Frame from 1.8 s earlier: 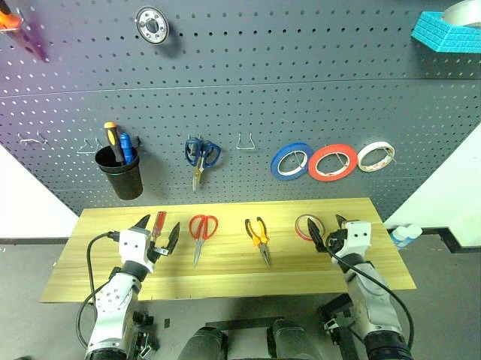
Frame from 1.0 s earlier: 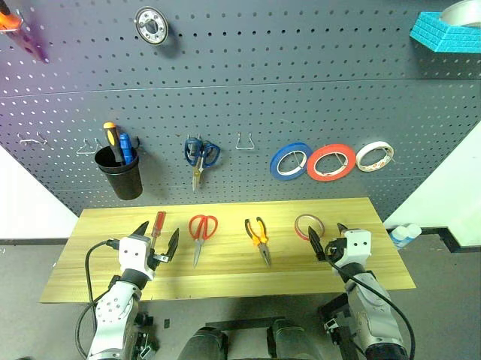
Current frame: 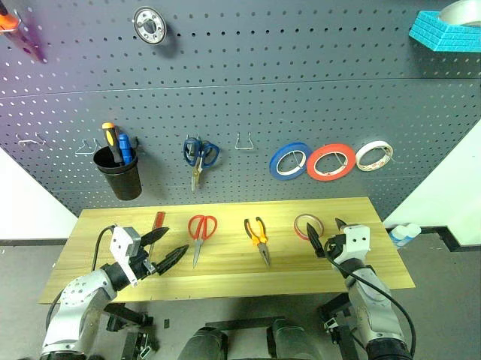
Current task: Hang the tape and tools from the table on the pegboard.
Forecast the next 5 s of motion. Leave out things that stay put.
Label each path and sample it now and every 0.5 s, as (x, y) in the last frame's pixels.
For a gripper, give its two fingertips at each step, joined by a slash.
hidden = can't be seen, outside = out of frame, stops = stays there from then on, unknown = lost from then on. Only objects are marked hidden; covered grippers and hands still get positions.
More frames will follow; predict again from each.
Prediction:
small red tape roll: (310, 227) (310, 227) (311, 222) (312, 217) (313, 213) (317, 217) (330, 224) (353, 219) (366, 193) (366, 172) (352, 160)
orange and black pliers: (259, 239) (259, 239) (259, 235) (259, 230) (259, 227) (260, 227) (259, 227) (256, 226) stops
red-handled scissors: (201, 236) (201, 236) (200, 230) (199, 225) (198, 221) (199, 221) (199, 222) (196, 222) stops
red-handled screwdriver: (156, 234) (156, 234) (154, 229) (152, 224) (150, 220) (151, 220) (151, 220) (148, 222) stops
left gripper: (170, 228)/(189, 245) (192, 232)/(205, 258) (194, 228)/(208, 254) (195, 224)/(211, 251) (198, 220)/(213, 247) (197, 219)/(213, 245) (194, 214)/(211, 240) (192, 207)/(209, 231) (191, 204)/(206, 229) (188, 194)/(204, 220) (189, 192)/(207, 218)
right gripper: (307, 222)/(335, 218) (304, 219)/(331, 213) (300, 224)/(325, 215) (297, 228)/(319, 217) (295, 231)/(313, 218) (302, 229)/(313, 222) (317, 228)/(322, 226) (337, 218)/(343, 217) (348, 191)/(354, 191) (346, 172)/(352, 171) (333, 162)/(339, 161)

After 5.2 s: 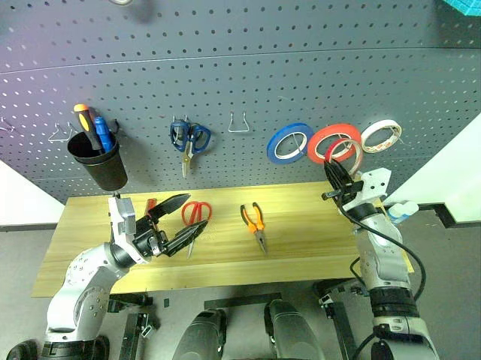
small red tape roll: (343, 157) (339, 154) (336, 151) (345, 153) (347, 150) (352, 144) (356, 142) (356, 142) (356, 142) (352, 144) (349, 146)
orange and black pliers: (255, 227) (254, 227) (255, 227) (259, 227) (259, 224) (259, 220) (259, 220) (257, 219) (256, 219) (258, 205) (261, 187)
red-handled scissors: (195, 223) (195, 223) (195, 223) (199, 221) (198, 219) stops
red-handled screwdriver: (147, 223) (147, 223) (147, 223) (152, 220) (150, 218) (146, 214) stops
left gripper: (191, 195)/(208, 220) (178, 198)/(197, 222) (159, 203)/(181, 224) (137, 218)/(163, 237) (136, 228)/(162, 248) (140, 227)/(167, 248) (143, 223)/(171, 245) (144, 220)/(172, 242) (144, 218)/(173, 240) (147, 209)/(176, 230) (151, 199)/(179, 219)
right gripper: (325, 160)/(331, 159) (303, 185)/(320, 179) (277, 210)/(301, 198) (255, 219)/(273, 206) (253, 224)/(267, 209) (250, 226)/(265, 211) (247, 220)/(262, 209) (250, 222)/(261, 214) (253, 223)/(260, 219) (253, 209)/(262, 206) (253, 191)/(265, 190)

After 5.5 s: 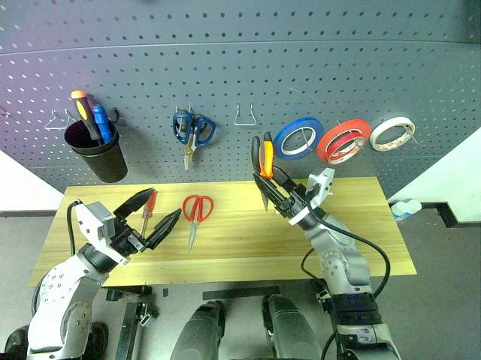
small red tape roll: (345, 148) (337, 157) (330, 164) (330, 165) (332, 165) (334, 166) (334, 166) (337, 166) (340, 157) (343, 151) (346, 149)
orange and black pliers: (263, 169) (253, 130) (243, 85) (238, 100) (243, 97) (243, 97) (243, 97) (244, 98) (243, 94) (247, 112) (250, 110)
red-handled scissors: (195, 218) (196, 226) (197, 232) (198, 233) (199, 232) (201, 232) (201, 232) (202, 232) (201, 224) (199, 219) (199, 218)
red-handled screwdriver: (147, 217) (149, 225) (151, 231) (152, 232) (154, 231) (156, 230) (156, 230) (158, 229) (155, 222) (153, 218) (153, 215)
left gripper: (155, 188)/(182, 209) (155, 186)/(183, 206) (153, 187)/(181, 206) (154, 196)/(181, 215) (152, 221)/(178, 240) (152, 229)/(178, 248) (151, 218)/(178, 240) (127, 200)/(158, 223) (139, 189)/(173, 214) (159, 163)/(196, 186) (162, 160)/(199, 182)
right gripper: (254, 173)/(268, 173) (243, 136)/(259, 136) (232, 91)/(249, 92) (226, 103)/(245, 106) (232, 97)/(251, 101) (232, 97)/(251, 101) (232, 97)/(251, 101) (234, 97)/(252, 101) (234, 94)/(253, 96) (224, 121)/(256, 112) (223, 118)/(259, 110)

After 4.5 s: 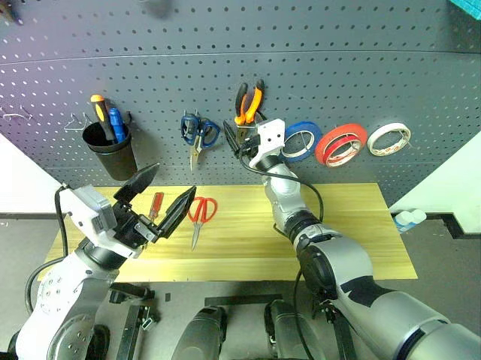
small red tape roll: (343, 151) (346, 149) (350, 148) (351, 148) (353, 149) (353, 149) (351, 148) (349, 148) (347, 148) (345, 148) (343, 148)
orange and black pliers: (247, 112) (250, 110) (254, 109) (257, 111) (257, 114) (257, 114) (256, 113) (256, 113) (254, 113) stops
left gripper: (159, 163)/(196, 186) (162, 160)/(199, 182) (164, 163)/(199, 185) (165, 169)/(198, 193) (164, 173)/(196, 196) (162, 178)/(193, 202) (163, 180)/(192, 202) (169, 190)/(196, 207) (169, 201)/(196, 215) (169, 212)/(195, 224) (170, 219)/(196, 229)
right gripper: (224, 121)/(256, 112) (223, 118)/(259, 110) (231, 108)/(269, 101) (247, 83)/(286, 71) (256, 61)/(301, 51) (258, 80)/(304, 63) (271, 132)/(306, 114) (262, 193)/(281, 169) (262, 209)/(277, 180) (262, 226)/(274, 191) (261, 234)/(271, 196)

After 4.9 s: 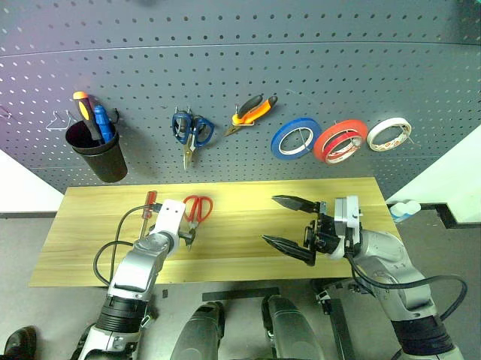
red-handled scissors: (195, 218) (195, 218) (195, 218) (192, 217) (186, 214) (180, 212) (176, 210) (169, 206) (159, 189) (162, 173) (170, 164)
left gripper: (169, 219)/(195, 229) (175, 221)/(197, 228) (182, 224)/(199, 228) (184, 224)/(195, 227) (178, 223)/(187, 225) (172, 221)/(178, 224) (168, 219)/(173, 221) (161, 213)/(167, 216) (152, 195)/(158, 198) (154, 181)/(160, 183) (162, 172)/(168, 175)
right gripper: (262, 236)/(271, 197) (261, 230)/(272, 193) (260, 225)/(272, 188) (260, 223)/(273, 186) (262, 224)/(274, 188) (264, 224)/(275, 189) (268, 232)/(276, 196) (274, 230)/(278, 193) (280, 220)/(284, 187) stops

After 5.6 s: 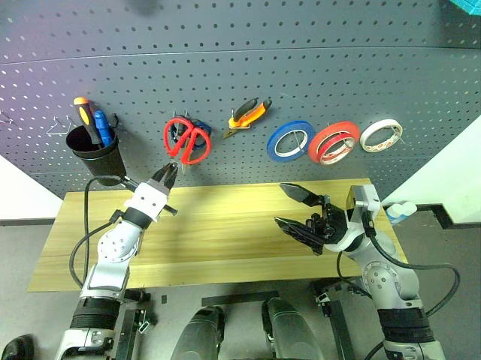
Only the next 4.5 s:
small red tape roll: (337, 148) (333, 148) (333, 148) (333, 148) (337, 143) (345, 136) (349, 132) stops
orange and black pliers: (247, 117) (244, 117) (244, 117) (244, 117) (245, 110) (248, 99) (247, 94) stops
red-handled scissors: (179, 152) (184, 150) (183, 150) (182, 149) (181, 145) (180, 137) (177, 133) stops
red-handled screwdriver: (145, 221) (143, 222) (143, 222) (143, 222) (141, 218) (138, 211) (133, 210) (133, 209) (133, 209) (129, 220)
left gripper: (171, 162)/(177, 164) (158, 172)/(173, 177) (138, 187)/(162, 193) (115, 199)/(148, 205) (116, 202)/(147, 208) (113, 198)/(143, 203) (120, 196)/(145, 200) (126, 200)/(141, 202) (131, 204)/(138, 205) (125, 215)/(134, 215)
right gripper: (274, 218)/(280, 184) (270, 223)/(277, 189) (269, 224)/(277, 192) (270, 229)/(277, 196) (273, 241)/(282, 208) (277, 245)/(289, 213) (282, 245)/(293, 212) (281, 241)/(294, 208) (280, 236)/(292, 204) (280, 229)/(291, 198)

